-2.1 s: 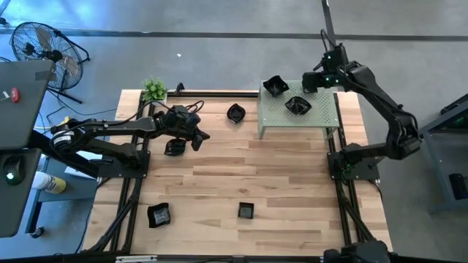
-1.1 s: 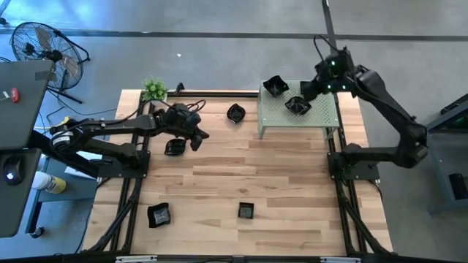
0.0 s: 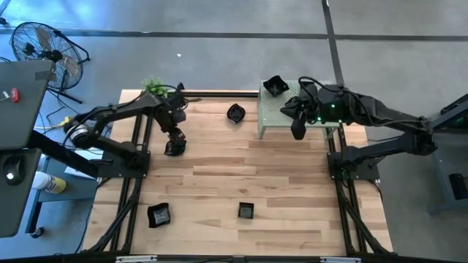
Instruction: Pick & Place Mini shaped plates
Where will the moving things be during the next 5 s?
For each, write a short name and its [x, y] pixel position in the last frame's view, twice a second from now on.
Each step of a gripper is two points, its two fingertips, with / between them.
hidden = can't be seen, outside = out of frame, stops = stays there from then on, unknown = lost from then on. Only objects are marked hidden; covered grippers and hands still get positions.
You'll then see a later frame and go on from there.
black leaf-shaped mini plate: [175, 148] [175, 149] [190, 147] [207, 136] [225, 123] [225, 122] [225, 122] [230, 119] [256, 109] [276, 106] [295, 104]
robot's left gripper: [174, 133]/[178, 138] [177, 140]/[179, 142] [182, 143]/[182, 143] [209, 126]/[209, 126] [217, 122]/[217, 122] [217, 121]/[217, 121] [218, 120]/[218, 120] [218, 120]/[219, 120] [212, 117]/[215, 117] stops
robot's right gripper: [281, 110]/[281, 110] [280, 110]/[280, 110] [280, 112]/[280, 111] [258, 123]/[260, 121] [239, 122]/[242, 121] [235, 122]/[237, 121] [236, 120]/[236, 120] [238, 118]/[238, 118] [259, 105]/[259, 105] [304, 92]/[304, 92] [305, 95]/[305, 95]

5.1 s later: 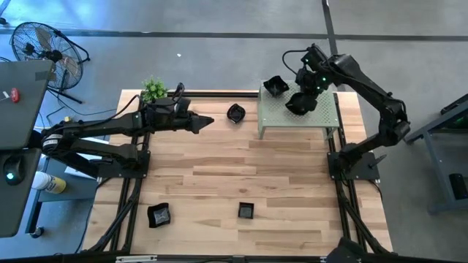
black square mini plate: [246, 210] [246, 210] [246, 210] [246, 210] [245, 210] [245, 209] [244, 208] [262, 192] [284, 171] [288, 167] [288, 167]
robot's left gripper: [212, 118]/[214, 119] [212, 120]/[213, 121] [214, 125]/[214, 125] [212, 132]/[212, 132] stops
robot's right gripper: [305, 95]/[305, 94] [301, 97]/[302, 94] [275, 132]/[276, 132] [256, 195]/[257, 193] [245, 207]/[246, 203] [247, 206]/[248, 203] [249, 206]/[250, 205] [264, 180]/[264, 180] [294, 168]/[294, 168] [291, 173]/[293, 169] [289, 176]/[289, 172]

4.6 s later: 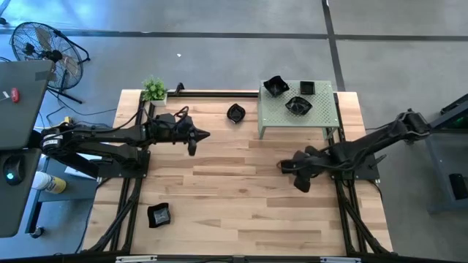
black square mini plate: [288, 167] [288, 167] [287, 168] [283, 158] hidden hidden [307, 88] stops
robot's left gripper: [210, 134]/[210, 134] [210, 133]/[210, 133] [210, 133]/[210, 133] [210, 133]/[210, 133] [210, 132]/[210, 132] [210, 132]/[210, 132] [210, 132]/[210, 132] [210, 132]/[210, 132] [211, 119]/[211, 119] [220, 108]/[224, 108] [224, 113]/[228, 114]
robot's right gripper: [293, 175]/[294, 171] [288, 176]/[289, 172] [288, 174]/[288, 174] [281, 172]/[281, 172] [292, 110]/[292, 110] [305, 89]/[305, 88] [307, 90]/[307, 88] [309, 89]/[311, 84] [304, 98]/[304, 98] [296, 106]/[296, 106] [294, 106]/[294, 106]

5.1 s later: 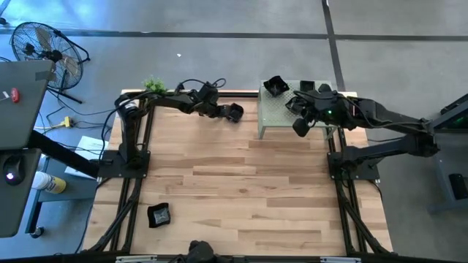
black leaf-shaped mini plate: [235, 113] [235, 113] [241, 109] [245, 106] [245, 105] [261, 104] [280, 104] [300, 104] stops
robot's left gripper: [224, 114]/[227, 114] [227, 113]/[227, 113] [233, 104]/[233, 104] [236, 108]/[236, 108] [237, 108]/[237, 108] [237, 111]/[238, 111] [233, 107]/[234, 109] [233, 110]/[233, 111] [230, 116]/[230, 116] [196, 143]/[196, 143] [168, 177]/[168, 177]
robot's right gripper: [294, 106]/[294, 106] [293, 107]/[293, 107] [271, 111]/[272, 110] [257, 104]/[261, 103] [254, 103]/[254, 102] [262, 96]/[262, 96] [297, 88]/[297, 88] [299, 95]/[300, 95] [300, 93]/[302, 89] [286, 110]/[286, 109] [278, 120]/[278, 120]

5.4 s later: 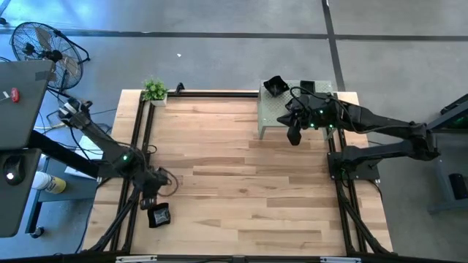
black flared square mini plate: [159, 215] [159, 216] [164, 215] [189, 191] [219, 165] [234, 163] [238, 164] stops
robot's left gripper: [156, 196]/[157, 198] [160, 200]/[161, 206] [162, 209]/[162, 210] [183, 181]/[183, 181] [216, 150]/[216, 150] [230, 154]/[230, 154] [235, 152]/[235, 152] [233, 150]/[235, 151] [226, 133]/[226, 134] [209, 127]/[209, 127] [208, 126]/[208, 126]
robot's right gripper: [277, 120]/[277, 120] [276, 117]/[276, 117] [276, 117]/[276, 117] [276, 117]/[276, 117] [276, 118]/[276, 117] [276, 118]/[276, 118] [276, 118]/[276, 118] [276, 118]/[276, 117] [265, 123]/[265, 123] [248, 141]/[250, 137] [243, 148]/[244, 144]

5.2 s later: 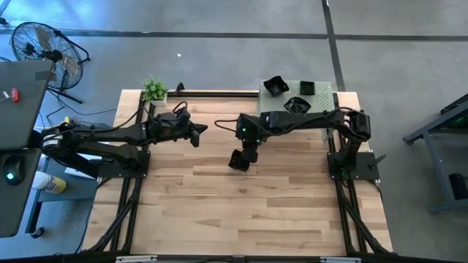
black flared square mini plate: [240, 161] [240, 161] [240, 161] [240, 161] [239, 161] [239, 161] [232, 158] [247, 119] [263, 89] [269, 88] [275, 86]
robot's right gripper: [243, 148]/[244, 144] [244, 141]/[246, 136] [233, 138]/[233, 138] [240, 154]/[241, 148] [244, 154]/[244, 150] [243, 153]/[243, 153] [238, 152]/[238, 152] [243, 125]/[243, 125] [281, 80]/[281, 80] [286, 78]/[286, 78] [283, 80]/[286, 79]

